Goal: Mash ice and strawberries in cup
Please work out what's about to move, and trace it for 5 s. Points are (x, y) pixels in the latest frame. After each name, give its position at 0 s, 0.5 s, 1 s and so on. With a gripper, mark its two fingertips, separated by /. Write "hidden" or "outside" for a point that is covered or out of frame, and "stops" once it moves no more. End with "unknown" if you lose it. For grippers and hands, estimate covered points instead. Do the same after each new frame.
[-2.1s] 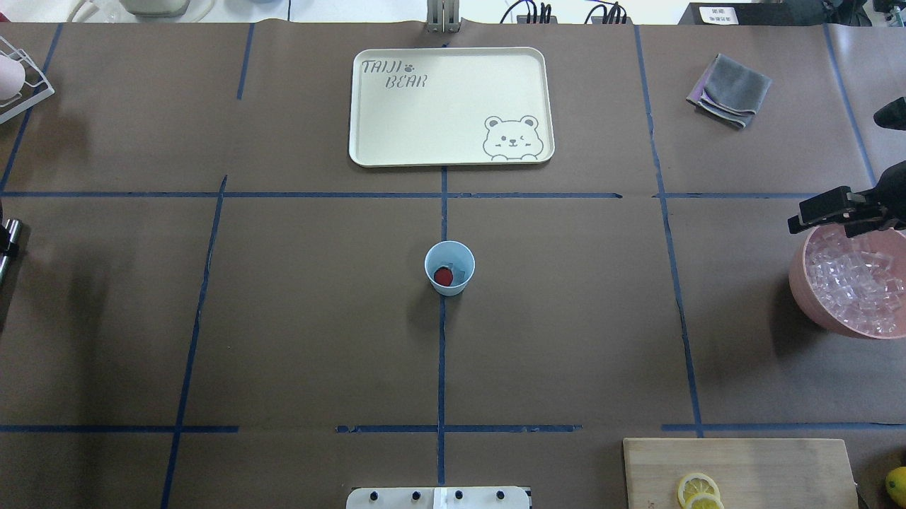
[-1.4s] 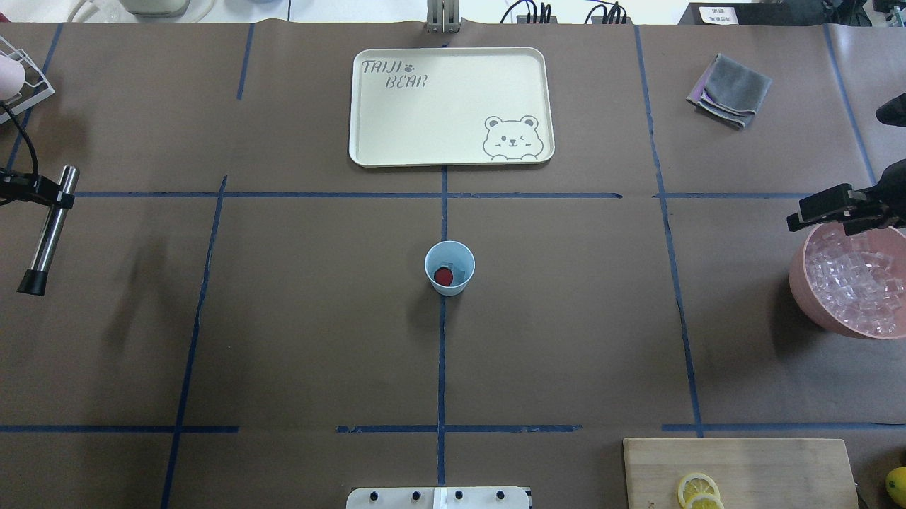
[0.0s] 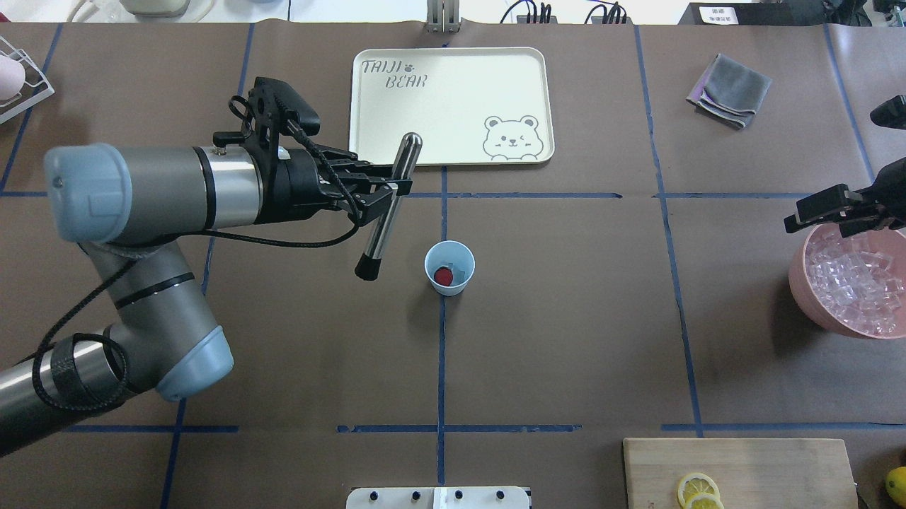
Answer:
steel muddler with black tip: (388, 206) (441, 210) (451, 216) (455, 221) (456, 227) (456, 234) (458, 234) (464, 228) (466, 214) (442, 181) (356, 170)
robot's left gripper: (407, 169)/(419, 181) (447, 179)/(461, 192) (453, 187)/(467, 200) (460, 192)/(474, 205) (460, 201)/(473, 213) (460, 209)/(472, 221) (460, 211)/(473, 223) (471, 204)/(484, 217) (474, 188)/(488, 201) (438, 141)/(454, 153) (359, 140)/(374, 150)

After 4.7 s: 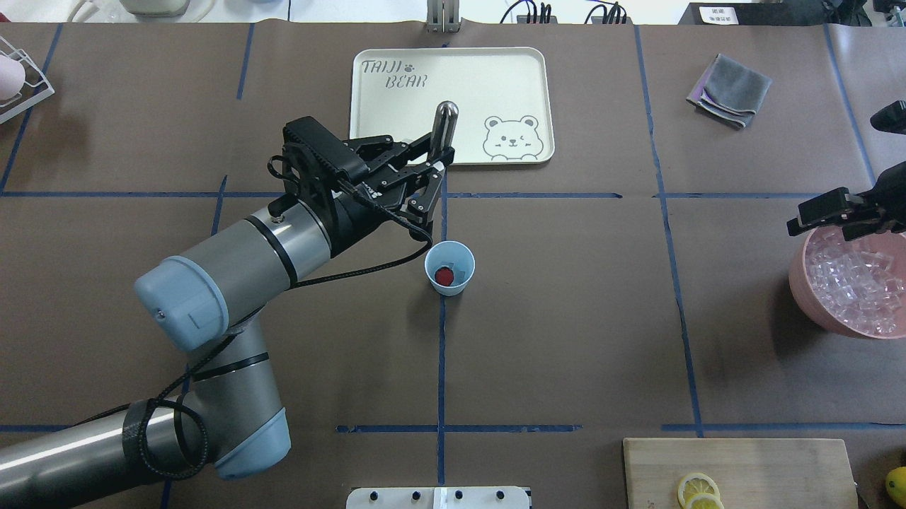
steel muddler with black tip: (433, 170) (325, 170) (215, 176) (75, 208) (9, 244) (7, 246) stops
robot's left gripper: (415, 139)/(431, 151) (328, 139)/(344, 150) (213, 138)/(228, 147) (63, 180)/(78, 184) (3, 236)/(19, 236) outside/(11, 245) outside/(10, 248) outside/(12, 249) outside/(17, 249) outside/(29, 240) outside
robot's right gripper: (791, 230)/(843, 235) (794, 232)/(846, 236) (804, 235)/(856, 237) (809, 237)/(860, 239) (809, 237)/(861, 239) (810, 237)/(861, 239) (810, 237)/(861, 240) (809, 237)/(861, 240) (809, 236)/(860, 239) (825, 224)/(876, 227) outside

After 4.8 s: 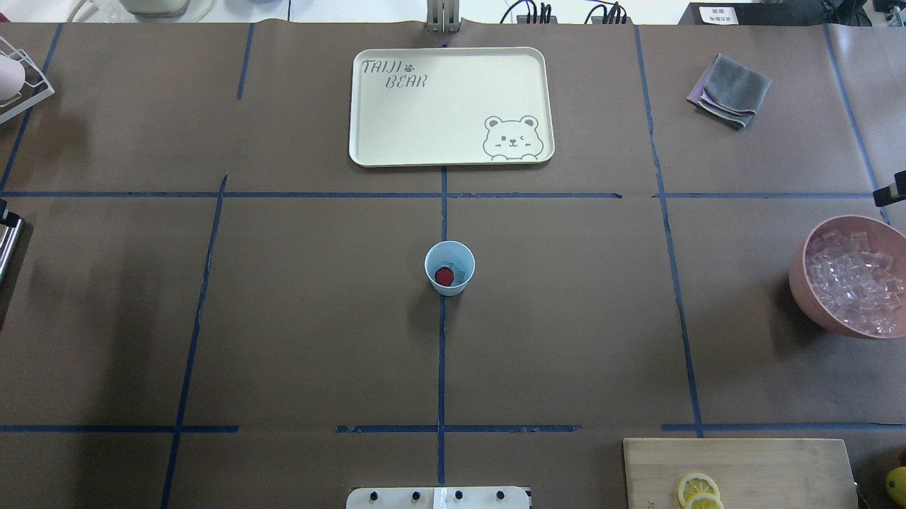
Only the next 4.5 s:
robot's left gripper: outside/(16, 224) outside outside outside outside outside outside outside outside outside
robot's right gripper: (878, 200)/outside outside outside outside outside outside outside outside outside outside

